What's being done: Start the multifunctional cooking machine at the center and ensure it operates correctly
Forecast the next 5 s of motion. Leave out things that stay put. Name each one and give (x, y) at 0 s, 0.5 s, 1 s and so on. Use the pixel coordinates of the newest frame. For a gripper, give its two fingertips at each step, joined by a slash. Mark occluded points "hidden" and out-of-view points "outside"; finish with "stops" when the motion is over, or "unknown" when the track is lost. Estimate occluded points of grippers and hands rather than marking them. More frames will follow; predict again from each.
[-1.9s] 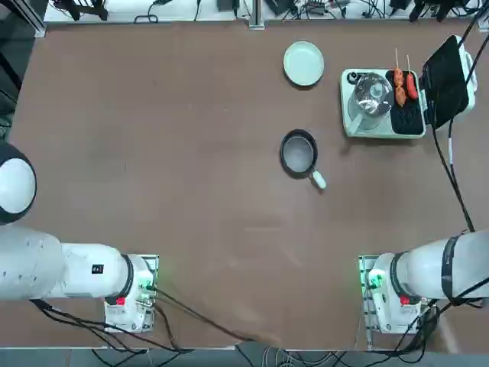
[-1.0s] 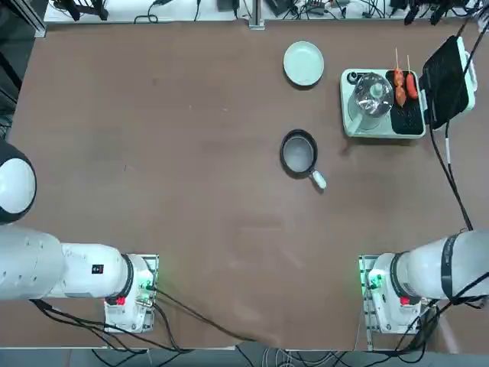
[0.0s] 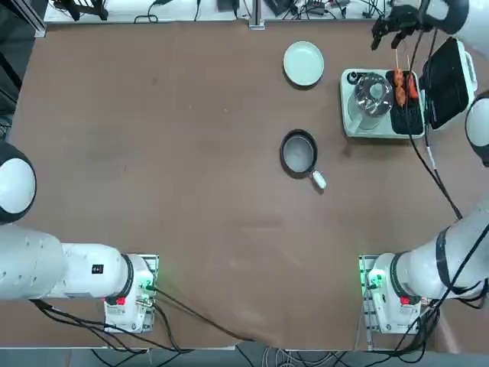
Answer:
right gripper: (373, 50)/(393, 48) (358, 59)/(377, 58) (348, 65)/(364, 66) (348, 72)/(362, 72) (348, 76)/(361, 76) (348, 78)/(359, 77) (348, 79)/(357, 78) stops

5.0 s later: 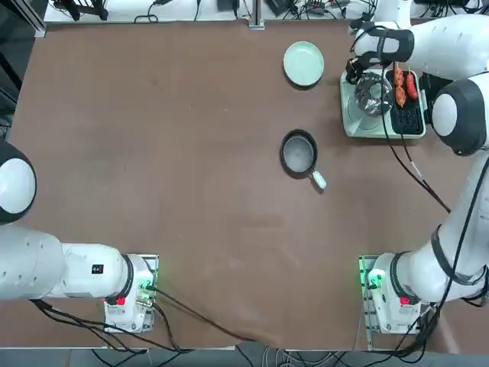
right gripper: (349, 77)/(355, 79) (350, 77)/(354, 79) (350, 76)/(353, 79) (351, 76)/(353, 80) (352, 76)/(352, 80) (353, 76)/(352, 81) (354, 75)/(353, 81) (357, 67)/(355, 73) (361, 57)/(359, 63) (371, 42)/(376, 45) (382, 26)/(398, 25)

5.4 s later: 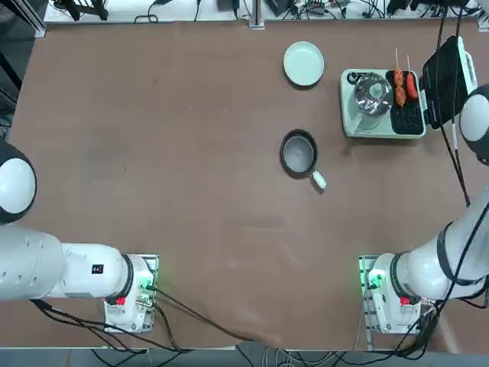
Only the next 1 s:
right gripper: (390, 15)/(413, 10) (403, 18)/(427, 18) (412, 16)/(438, 17)

